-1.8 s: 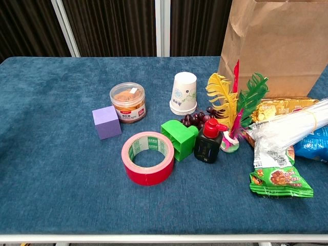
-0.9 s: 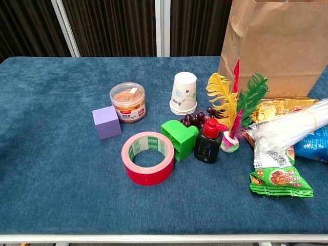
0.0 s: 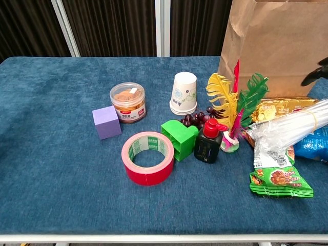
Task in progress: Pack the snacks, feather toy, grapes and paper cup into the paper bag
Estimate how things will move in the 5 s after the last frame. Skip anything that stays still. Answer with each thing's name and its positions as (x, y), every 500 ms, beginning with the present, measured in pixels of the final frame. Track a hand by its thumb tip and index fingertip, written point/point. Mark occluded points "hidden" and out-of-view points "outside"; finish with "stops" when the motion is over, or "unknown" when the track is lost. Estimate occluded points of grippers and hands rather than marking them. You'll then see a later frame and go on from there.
bundle of white straws in clear wrap: (296, 125) (296, 125) (296, 119) (298, 103) hidden hidden hidden hidden hidden hidden (292, 1)
five-fingered robot hand: (327, 126)/(302, 85) (314, 143)/(277, 106) (304, 135)/(277, 106) (301, 119)/(281, 92) outside outside outside outside outside outside outside

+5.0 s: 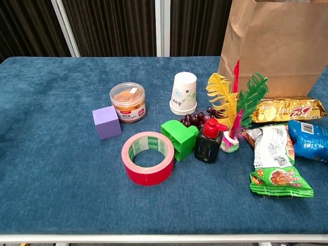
five-fingered robot hand: outside outside outside (327, 79)/(268, 27) (327, 102)/(311, 52) outside outside outside (327, 163)/(319, 117) (323, 163)/(316, 126) (318, 162)/(315, 132)

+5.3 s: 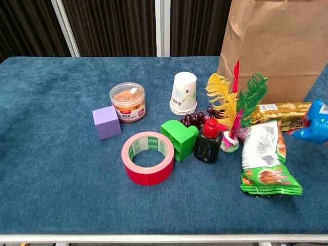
blue snack bag: (316, 124) (324, 78) hidden hidden hidden (313, 1) hidden hidden hidden hidden hidden
five-fingered robot hand: outside outside outside outside outside outside outside outside outside (325, 105)/(289, 58) (325, 120)/(299, 84)

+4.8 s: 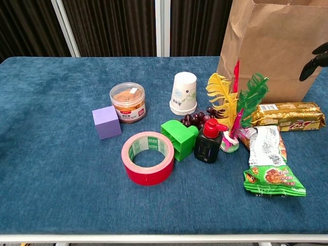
gold biscuit packet: (286, 117) (286, 117) (286, 117) (286, 117) (286, 117) (286, 117) (286, 117) (286, 119) (289, 107) (288, 68) hidden
five-fingered robot hand: (327, 119)/(301, 80) (321, 123)/(297, 90) (312, 130)/(289, 98) (302, 132)/(283, 101) (297, 130)/(280, 99) (293, 131)/(278, 98) (287, 133)/(273, 102) (282, 130)/(275, 108) (287, 118)/(279, 95) (291, 81)/(283, 53) outside

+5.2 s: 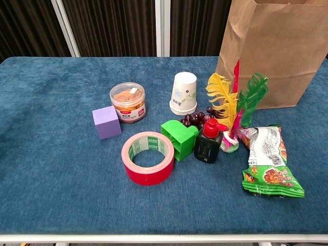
five-fingered robot hand: outside outside outside outside outside outside outside outside outside (319, 121)/(280, 69) (316, 156)/(282, 107)

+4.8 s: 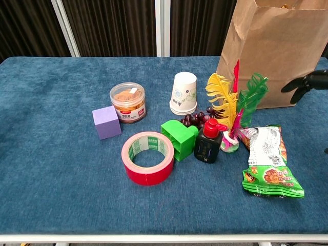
green and white snack bag: (269, 163) (269, 163) (269, 163) (269, 163) (268, 163) (269, 162) (273, 160) (282, 134) (283, 37) hidden hidden
five-fingered robot hand: (325, 151)/(292, 103) (302, 163)/(267, 114) (297, 180)/(258, 126) (294, 179)/(255, 126) (288, 172)/(253, 122) (291, 172)/(252, 128) (288, 163)/(254, 134) (295, 147)/(263, 116) outside outside outside

